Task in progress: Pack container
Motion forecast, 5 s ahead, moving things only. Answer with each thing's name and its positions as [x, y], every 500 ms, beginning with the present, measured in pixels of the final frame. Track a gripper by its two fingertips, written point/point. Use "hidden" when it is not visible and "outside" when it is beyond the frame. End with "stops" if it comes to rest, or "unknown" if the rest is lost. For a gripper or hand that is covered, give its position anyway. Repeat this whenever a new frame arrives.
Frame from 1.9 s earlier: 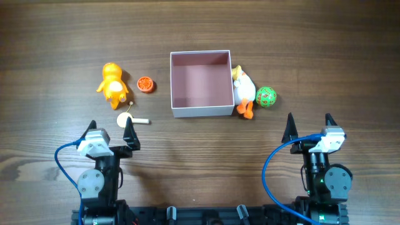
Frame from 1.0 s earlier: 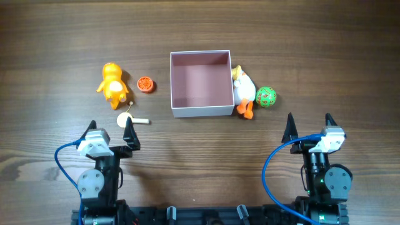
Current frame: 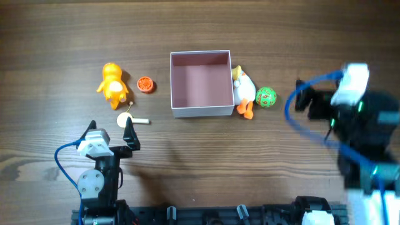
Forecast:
white plush duck: [244, 91] [244, 91] [244, 91] [245, 88] [246, 86] [240, 50] [209, 66] [210, 78] [214, 82] stops
robot's right gripper: [299, 80]/[336, 79] [271, 65]/[298, 66] [239, 83]/[268, 74] [238, 90]/[261, 84] [246, 88]/[250, 87] [252, 39]/[258, 38] [199, 64]/[204, 62] [212, 75]/[216, 74] [213, 81]/[218, 79] [214, 85]/[218, 84] [205, 79]/[222, 74]

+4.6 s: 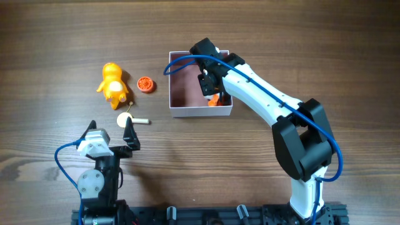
green patterned ball: hidden hidden [262, 99] [262, 99] [262, 99] [263, 99] [244, 67] [192, 63] [183, 84] [183, 91] [182, 95]
robot's right gripper: [212, 85]/[219, 83] [204, 75]/[221, 70] [257, 56]/[283, 57] [259, 81]/[286, 83] [255, 91]/[281, 91] [261, 98]/[269, 97] [241, 65]/[250, 63] [189, 67]/[197, 62] [180, 86]/[187, 81] [180, 92]/[187, 88] [178, 95]/[187, 89]

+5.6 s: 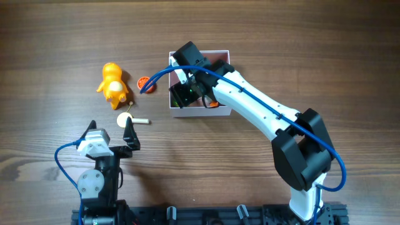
orange rubber dinosaur toy: [112, 85] [112, 85] [112, 85] [112, 85] [112, 85] [112, 85] [112, 85] [113, 86] [113, 86] [113, 85] [112, 46]
robot's left gripper: [95, 121]/[128, 118] [95, 121]/[128, 118] [95, 121]/[128, 118] [99, 119]/[132, 118] [100, 107]/[133, 107] [84, 73]/[119, 65] [97, 80]/[125, 75] [105, 84]/[129, 80] [101, 90]/[123, 85] [112, 88]/[112, 88] [103, 46]/[104, 46]
robot's right gripper: [174, 99]/[190, 88] [221, 60]/[245, 56] [291, 43]/[329, 50] stops

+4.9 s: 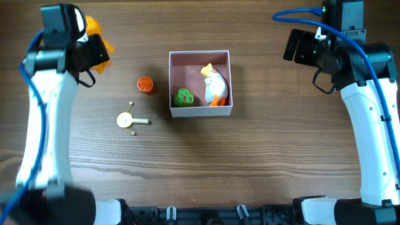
orange rubber dinosaur toy: [96, 44] [176, 54] [200, 74] [196, 73] [193, 75] [196, 78] [190, 76] [189, 76] [189, 80] stops
robot's left gripper: [96, 51]/[96, 51] [174, 61]/[175, 61] [198, 76]/[198, 76] [195, 74]/[195, 74] [191, 75]/[192, 75] [189, 77]/[196, 76] [192, 69]/[198, 69] [187, 71]/[188, 71] [195, 80]/[195, 80] [188, 68]/[192, 67] [170, 78]/[191, 77]

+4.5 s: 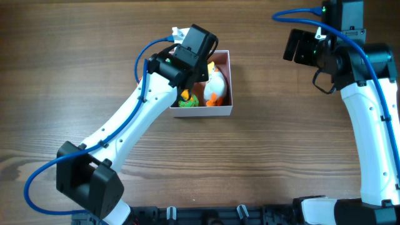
orange rubber dinosaur toy: [189, 79] [189, 79] [189, 80] [190, 79] [194, 75] [205, 76] [200, 84] stops
robot's left gripper: [188, 68]/[192, 67] [170, 78]/[191, 77] [175, 80]/[193, 79] [183, 81]/[183, 81] [193, 65]/[193, 65] [203, 80]/[203, 80] [204, 89]/[204, 89] [173, 77]/[189, 76] [142, 113]/[158, 99] [141, 134]/[150, 118] [139, 126]/[145, 113]

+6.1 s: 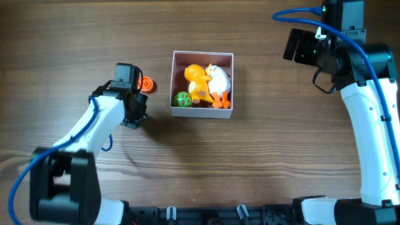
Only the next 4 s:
small wooden rattle drum: hidden [155, 105] [191, 94] [184, 69] hidden hidden [176, 89] stops
robot's left gripper: [138, 114]/[138, 113] [157, 78]/[161, 75] [182, 78]/[183, 78] [171, 56]/[173, 56] [171, 74]/[182, 73] [184, 82]/[191, 82] [132, 80]/[144, 76] [132, 80]/[141, 76] [129, 74]/[151, 67]

